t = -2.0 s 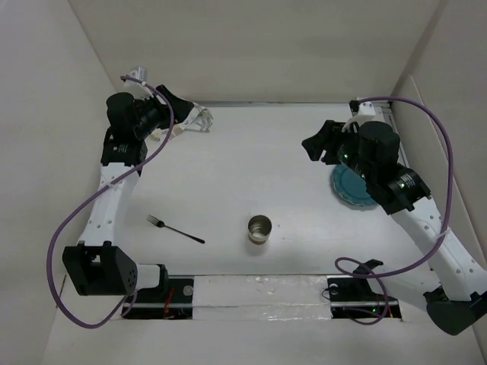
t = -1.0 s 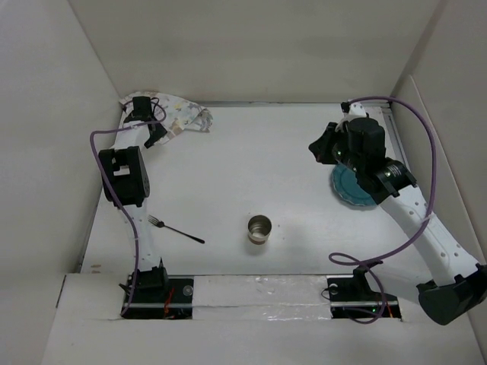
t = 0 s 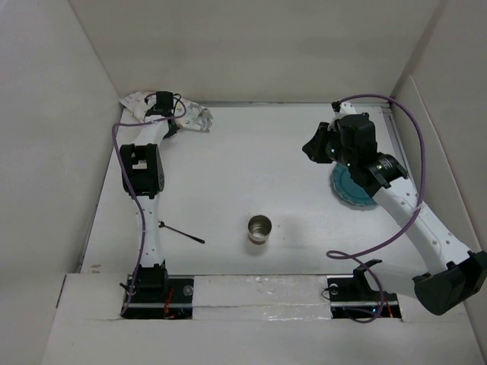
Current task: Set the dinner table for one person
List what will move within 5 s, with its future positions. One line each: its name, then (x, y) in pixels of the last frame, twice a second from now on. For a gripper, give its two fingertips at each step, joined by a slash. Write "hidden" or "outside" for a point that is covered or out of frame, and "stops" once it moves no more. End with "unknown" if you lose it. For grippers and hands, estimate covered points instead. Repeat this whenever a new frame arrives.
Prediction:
animal-print cloth placemat: (167, 113) (177, 116) (219, 125) (221, 143) (223, 160) (233, 164) (244, 155) (253, 148) stops
robot's left gripper: (167, 137)/(169, 136) (185, 106)/(187, 105) (146, 47)/(148, 46) (174, 102)/(175, 101) (175, 104)/(177, 103) (176, 116)/(178, 114) (183, 141)/(185, 140) (183, 140)/(184, 139) (183, 136)/(184, 135) (177, 133)/(179, 132) (175, 134)/(177, 133)
robot's right gripper: (303, 146)/(303, 146) (300, 142)/(300, 142) (280, 133)/(294, 134) (262, 181)/(272, 181) (270, 193)/(289, 195) (285, 133)/(292, 136) (305, 159)/(306, 160) (304, 175)/(312, 179) (304, 174)/(311, 178) (306, 177)/(314, 181) (311, 183)/(317, 185)

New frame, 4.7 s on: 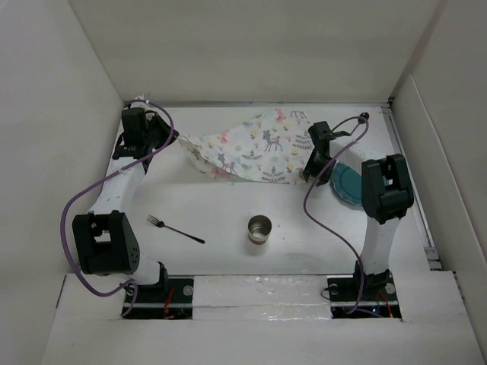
animal-print cloth placemat: (253, 149) (254, 150) (256, 139) (255, 121) (249, 124) (248, 115) (250, 155) (249, 166) (249, 170) stops
robot's left gripper: (176, 133)/(177, 132) (176, 135)/(178, 134) (171, 109)/(173, 108) (147, 65)/(149, 64) (163, 70)/(165, 68) (170, 136)/(172, 134) (175, 182)/(176, 180) (171, 195)/(173, 194) (167, 202)/(173, 197) (198, 157)/(200, 156) (220, 167)/(228, 166)
robot's right gripper: (309, 181)/(318, 185) (312, 184)/(312, 184) (317, 142)/(317, 142) (359, 76)/(359, 76) (336, 64)/(336, 64) (325, 140)/(325, 140) (316, 185)/(316, 185) (323, 196)/(323, 196) (321, 201)/(327, 204) (371, 176)/(371, 176) (380, 198)/(383, 216)

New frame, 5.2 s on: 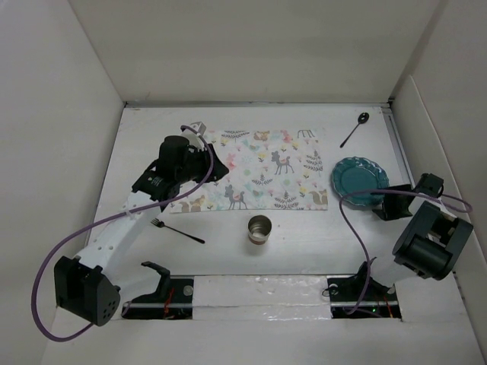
teal plate: (360, 181) (364, 171) (344, 138) (266, 157) (240, 160) (244, 168) stops
metal cup: (259, 229) (259, 229) (259, 229) (259, 229) (259, 229) (259, 229) (259, 229) (259, 229) (259, 220) (292, 150) (304, 135)
robot's left gripper: (220, 170)/(228, 169) (218, 169)/(226, 169) (214, 143)/(227, 142) (202, 131)/(218, 129) (200, 140)/(215, 138) (199, 141)/(214, 139) (202, 135)/(204, 135) (197, 135)/(207, 134) (197, 134)/(207, 133) (198, 133)/(208, 132) (201, 139)/(211, 139)
robot's right gripper: (373, 195)/(375, 209) (378, 187)/(378, 187) (357, 136)/(357, 136) (266, 161)/(266, 161) (260, 159)/(260, 159) (260, 168)/(269, 175) (281, 171)/(281, 171) (265, 213)/(274, 210) (268, 218)/(268, 218) (302, 149)/(302, 149) (317, 130)/(317, 130)

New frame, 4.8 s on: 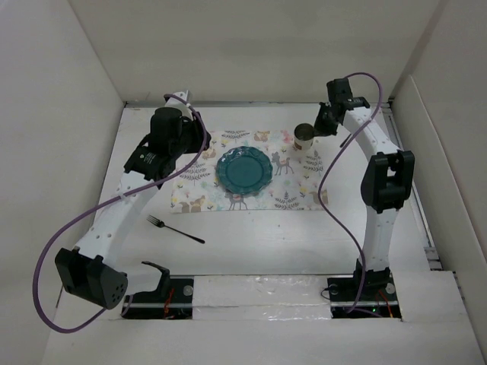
dark spoon: (355, 129) (355, 129) (355, 129) (355, 129) (355, 129) (355, 133) (353, 146) (355, 154) (347, 123) (306, 151) (284, 170)
robot's left gripper: (200, 136)/(210, 136) (203, 140)/(212, 139) (206, 139)/(215, 139) (207, 140)/(216, 139) (206, 138)/(215, 138) (205, 133)/(215, 133) (206, 137)/(215, 136) (207, 140)/(216, 140) (207, 140)/(216, 140) (196, 155)/(198, 154) (169, 203)/(176, 193)
robot's right gripper: (314, 134)/(314, 134) (318, 128)/(318, 128) (314, 133)/(316, 135) (344, 125)/(344, 125) (352, 128)/(360, 133) (355, 133)/(355, 133) (355, 154)/(355, 154) (354, 160)/(354, 160) (343, 124)/(343, 124) (290, 167)/(290, 167) (285, 176)/(285, 176)

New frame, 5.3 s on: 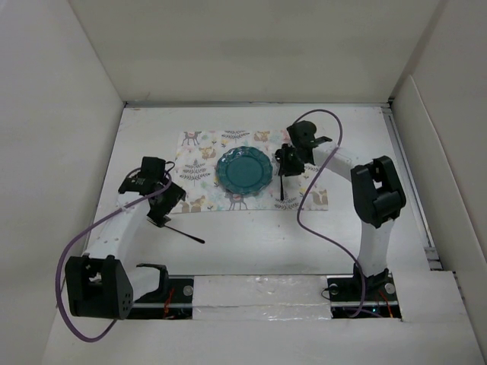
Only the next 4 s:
dark fork: (176, 229) (176, 229) (176, 229) (175, 216) (178, 163) (200, 169) (202, 173) stops
robot's left gripper: (169, 218)/(182, 200) (172, 234)/(180, 222) (173, 235)/(178, 226) (172, 223)/(174, 221) (179, 155)/(182, 154) (199, 165)/(201, 165) (201, 171)/(204, 171) (201, 173)/(206, 173) (193, 133)/(205, 132)
robot's right gripper: (279, 174)/(284, 175) (272, 157)/(286, 158) (280, 147)/(294, 149) (290, 141)/(303, 143) (297, 154)/(297, 154) (300, 164)/(308, 166) (302, 167)/(310, 169) (303, 167)/(312, 169) (314, 145)/(314, 145)

